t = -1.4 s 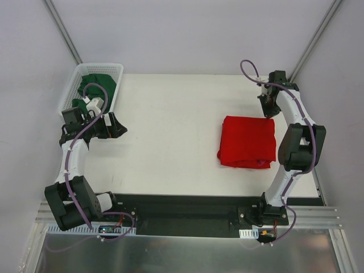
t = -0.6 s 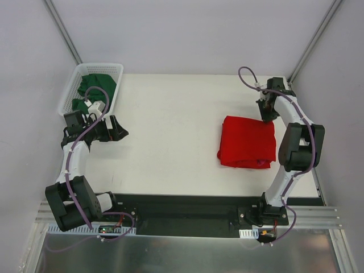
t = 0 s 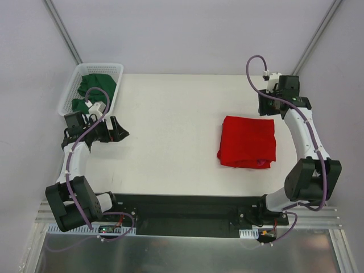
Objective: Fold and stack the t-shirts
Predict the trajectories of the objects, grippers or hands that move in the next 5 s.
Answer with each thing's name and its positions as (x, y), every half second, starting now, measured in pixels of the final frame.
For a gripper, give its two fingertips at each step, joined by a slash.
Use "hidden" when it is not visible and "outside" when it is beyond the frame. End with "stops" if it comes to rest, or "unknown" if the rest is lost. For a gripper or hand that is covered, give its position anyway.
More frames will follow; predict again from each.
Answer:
robot's right gripper: (259, 111)/(267, 110) (251, 121)/(251, 121) (263, 151)/(263, 151) (268, 158)/(268, 158) (269, 152)/(269, 152) (266, 151)/(266, 151) (263, 156)/(263, 156) (269, 133)/(269, 133) (247, 121)/(247, 121) (233, 118)/(233, 118) (230, 121)/(230, 121)

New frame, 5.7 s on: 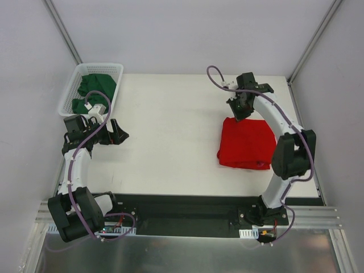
folded red t-shirt stack: (247, 143) (247, 143) (248, 144) (249, 145) (263, 157) (278, 165) (283, 167) (283, 167) (283, 167) (284, 167) (289, 168)
robot's right gripper: (237, 121)/(237, 121) (246, 144)/(256, 139) (243, 144)/(255, 139) (240, 148)/(255, 141) (254, 159)/(269, 151) (277, 170)/(293, 163) (285, 162)/(302, 155) (273, 171)/(289, 164) (276, 170)/(293, 163) (276, 174)/(292, 168) (284, 174)/(300, 168)

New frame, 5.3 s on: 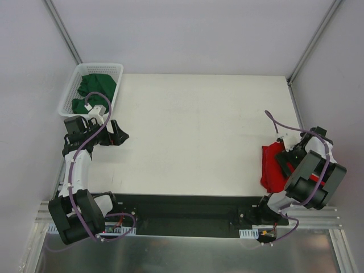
robot's right gripper: (285, 176)/(300, 168) (285, 176)/(300, 169) (284, 176)/(299, 170) (290, 153)/(308, 147) (281, 156)/(281, 156) (279, 149)/(284, 147) (274, 152)/(279, 151) (272, 150)/(277, 148) (288, 169)/(295, 168) (304, 177)/(311, 177) (304, 183)/(310, 183)

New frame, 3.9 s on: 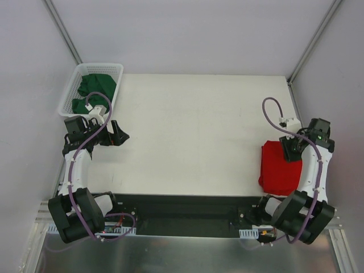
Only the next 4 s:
robot's left gripper: (113, 133)/(128, 134) (113, 133)/(128, 134) (113, 133)/(129, 135) (113, 133)/(129, 135) (112, 132)/(128, 134) (104, 132)/(122, 134) (98, 128)/(117, 128) stops
robot's right gripper: (285, 158)/(291, 156) (300, 174)/(307, 174) (306, 181)/(312, 182) (307, 183)/(313, 183) (285, 143)/(293, 140) (237, 126)/(253, 115) (237, 132)/(254, 124) stops

